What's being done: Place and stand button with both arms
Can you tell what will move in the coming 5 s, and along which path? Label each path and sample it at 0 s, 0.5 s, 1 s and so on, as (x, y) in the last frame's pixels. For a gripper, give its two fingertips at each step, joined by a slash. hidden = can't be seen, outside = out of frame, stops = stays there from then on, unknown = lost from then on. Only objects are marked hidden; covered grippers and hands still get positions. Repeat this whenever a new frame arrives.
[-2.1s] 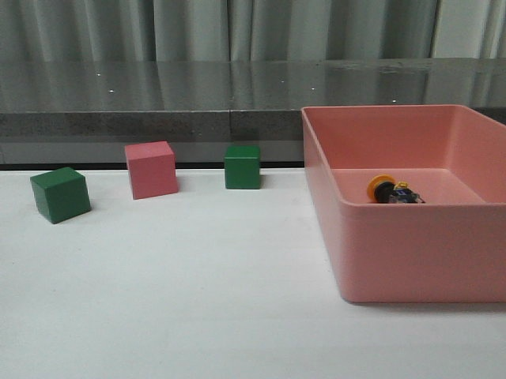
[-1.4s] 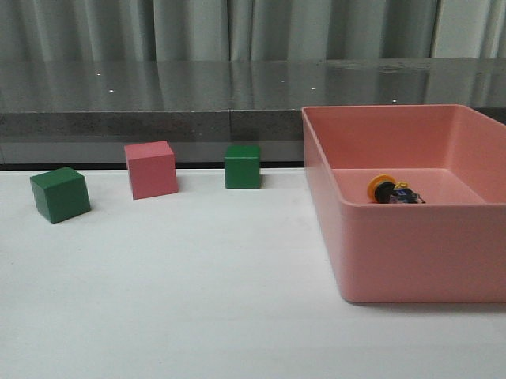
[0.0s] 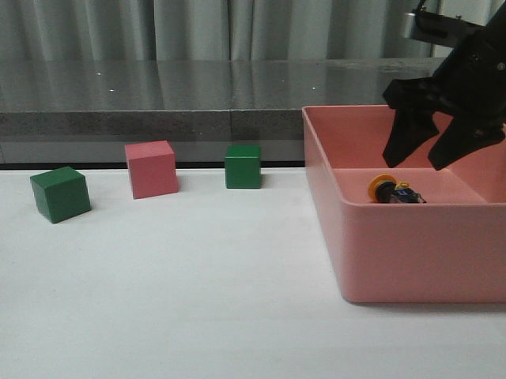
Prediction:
yellow-capped push button: (397, 194) (376, 148) (356, 102) (335, 56) (216, 126) (162, 223) (160, 242) stops
robot's right gripper: (398, 161)/(436, 164) (387, 200)/(423, 201) (394, 198)/(416, 198) (327, 50)/(344, 50) (209, 137)/(215, 128) (161, 238)/(166, 224) (161, 251)/(166, 234) (151, 208)/(163, 183) outside outside outside

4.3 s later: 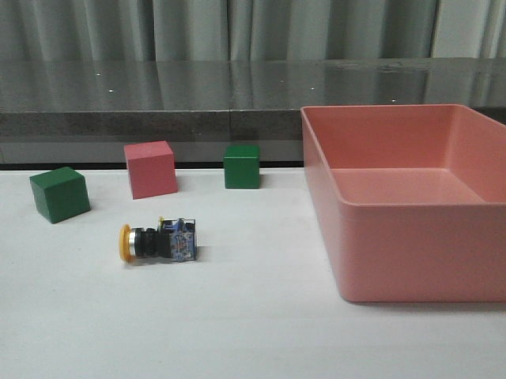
robot's left gripper: outside outside outside outside outside outside (2, 123)/(52, 137) (70, 130)/(103, 155) (118, 144)/(126, 164) (127, 193)/(131, 218) (154, 219)/(150, 252)

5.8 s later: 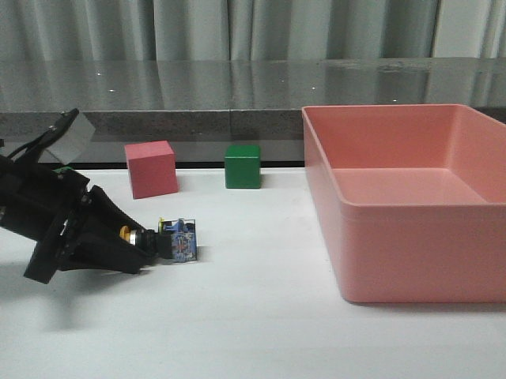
yellow-capped push button: (160, 242) (157, 188) (122, 143) (108, 166) (120, 205) (128, 223) (134, 227) (140, 230) stops
robot's left gripper: (149, 245)/(147, 262) (146, 198)/(145, 211) (96, 122)/(90, 134) (89, 147)/(74, 163) (115, 184)/(97, 201) (120, 200)/(101, 217) (124, 207)/(105, 224) (133, 200)/(95, 235) (121, 155)/(83, 190) (29, 68)/(28, 75) outside

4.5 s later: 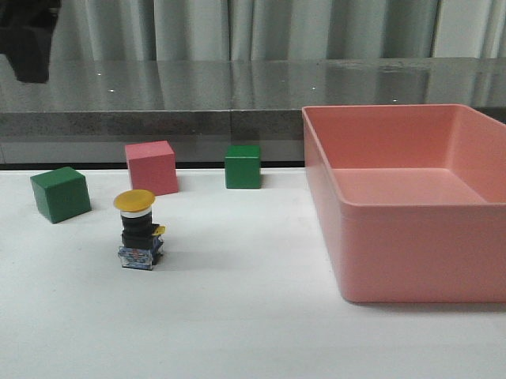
robot's left gripper: (29, 68)/(28, 75) outside outside stops

